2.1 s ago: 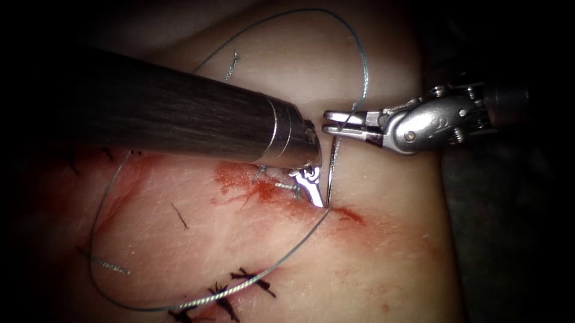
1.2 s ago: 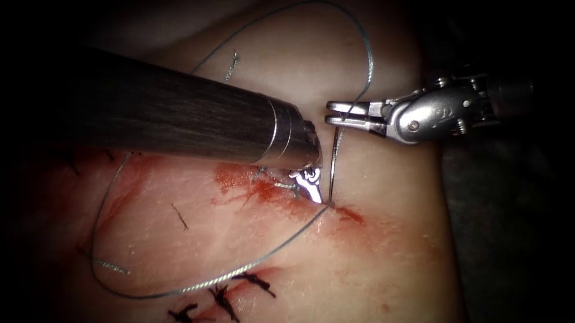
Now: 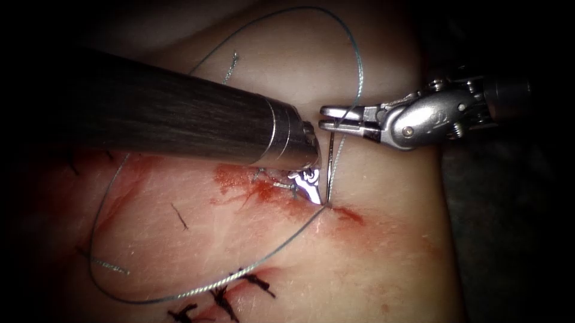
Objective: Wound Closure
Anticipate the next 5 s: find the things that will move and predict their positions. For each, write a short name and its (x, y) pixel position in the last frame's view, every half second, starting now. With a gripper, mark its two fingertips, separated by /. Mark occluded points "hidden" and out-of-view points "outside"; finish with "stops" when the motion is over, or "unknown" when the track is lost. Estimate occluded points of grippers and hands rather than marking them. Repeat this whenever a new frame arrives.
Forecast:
curved suture needle: (333, 153) (335, 153) (334, 154) (332, 157) (332, 158) (332, 161) (332, 164) (336, 161) (339, 154) stops
blue-green suture thread: (227, 160) (230, 163) (229, 165) (225, 167) (225, 167) (225, 172) (226, 175) (229, 172) (229, 157) (228, 159) (227, 150)
right gripper: (321, 110)/(320, 124) (324, 110)/(322, 125) (322, 112)/(320, 127) (319, 115)/(317, 130) (320, 117)/(318, 131) (319, 122)/(317, 136) (320, 126)/(317, 140) (324, 125)/(322, 139) (328, 115)/(326, 128) (325, 115)/(323, 129) (326, 110)/(323, 125)

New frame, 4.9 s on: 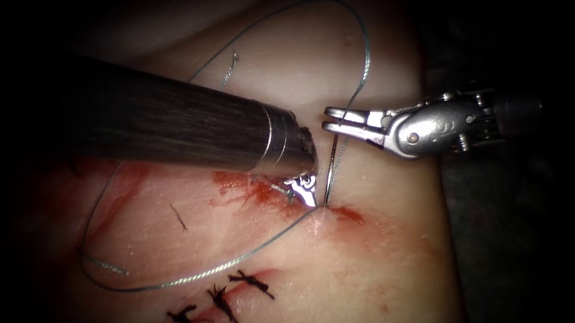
curved suture needle: (336, 151) (339, 149) (341, 148) (341, 142) (341, 137) (341, 142) (338, 141) (337, 133) (341, 137) stops
blue-green suture thread: (226, 151) (229, 147) (249, 135) (249, 121) stops
right gripper: (325, 110)/(323, 125) (330, 110)/(327, 126) (333, 111)/(330, 126) (334, 103)/(330, 117) (335, 96)/(331, 111) (335, 102)/(332, 116) (331, 102)/(328, 116) (331, 94)/(326, 108) (334, 97)/(330, 111) stops

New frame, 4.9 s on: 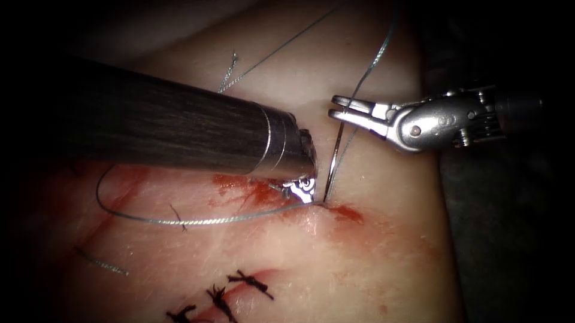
curved suture needle: (340, 137) (340, 144) (340, 147) (340, 148) (340, 149) (341, 150) (341, 151) (342, 150) (342, 150) (339, 170) (334, 191)
blue-green suture thread: (247, 119) (247, 122) (248, 124) (249, 127) (251, 128) (251, 129) (251, 130) (252, 130) (252, 130) (253, 143) (252, 154)
left gripper: (315, 210)/(310, 211) (315, 211)/(310, 212) (315, 211)/(310, 212) (315, 212)/(310, 213) (315, 213)/(310, 214) (315, 214)/(310, 214) (315, 214)/(309, 215) (315, 215)/(310, 216) (315, 215)/(310, 216) (318, 169)/(313, 171) (311, 110)/(305, 116)
right gripper: (332, 99)/(329, 113) (332, 104)/(328, 119) (332, 107)/(328, 122) (332, 109)/(329, 124) (333, 110)/(329, 125) (334, 110)/(330, 124) (336, 110)/(331, 124) (336, 111)/(332, 125) (336, 114)/(332, 127) (337, 134)/(334, 144) (331, 160)/(328, 166)

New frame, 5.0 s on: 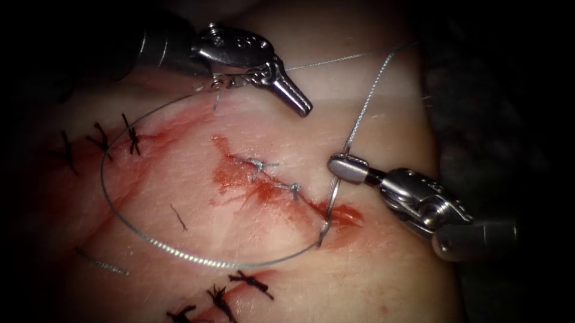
curved suture needle: (334, 191) (333, 194) (332, 196) (332, 196) (332, 197) (332, 198) (332, 198) (332, 198) (330, 199) (332, 203) (303, 205)
blue-green suture thread: (252, 154) (259, 155) (258, 149) (259, 147) (258, 149) (255, 146) (254, 144) (256, 142) (256, 138) (257, 144) (260, 119)
left gripper: (311, 110)/(305, 116) (296, 237)/(258, 274) (317, 218)/(287, 254) (331, 219)/(309, 249) (314, 214)/(292, 246) (190, 162)/(178, 183) (209, 250)/(186, 257) (270, 267)/(250, 287) (319, 216)/(296, 265) (337, 230)/(325, 256) (311, 224)/(308, 238)
right gripper: (331, 160)/(328, 166) (326, 168)/(324, 171) (323, 170)/(321, 174) (323, 171)/(321, 175) (323, 172)/(321, 175) (323, 173)/(321, 176) (323, 173)/(321, 177) (324, 173)/(322, 177) (323, 174)/(320, 177) (323, 181)/(321, 184) (323, 158)/(311, 189)

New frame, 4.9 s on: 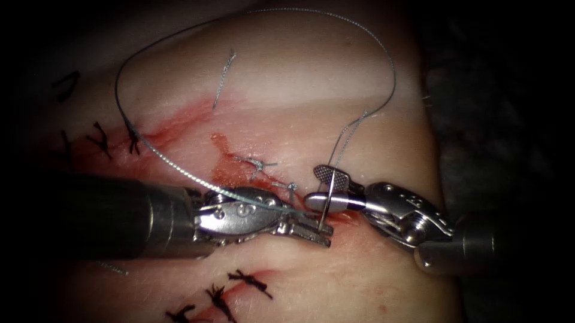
curved suture needle: (328, 203) (202, 213) (99, 129) (91, 74) hidden hidden hidden hidden hidden (106, 44) (104, 48)
blue-green suture thread: (256, 112) (275, 144) (276, 138) (284, 124) (282, 144) (265, 179) (260, 201) (275, 205) (311, 184) (340, 166) (336, 171)
left gripper: (332, 231)/(329, 244) (227, 196)/(224, 213) outside (77, 17)/(73, 24) outside outside outside outside outside (104, 21)/(102, 28) (104, 24)/(102, 31)
right gripper: (316, 170)/(305, 201) (350, 111)/(331, 142) (341, 80)/(330, 97) (285, 112)/(281, 120) outside outside outside outside outside (340, 163)/(337, 169) (338, 189)/(336, 194)

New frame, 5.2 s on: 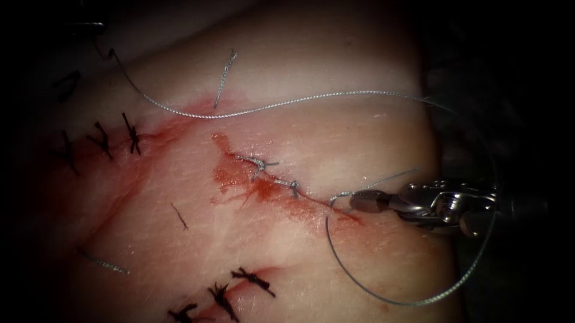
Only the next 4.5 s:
blue-green suture thread: (340, 170) (339, 171) (332, 171) (327, 171) (331, 170) (334, 168) (334, 165) stops
right gripper: (352, 197)/(350, 203) (344, 198)/(341, 204) (338, 194)/(336, 201) (336, 190)/(334, 197) (348, 186)/(345, 192) (360, 182)/(357, 188) (353, 176)/(351, 182) (342, 170)/(340, 177) (329, 148)/(327, 154) (337, 184)/(334, 191)

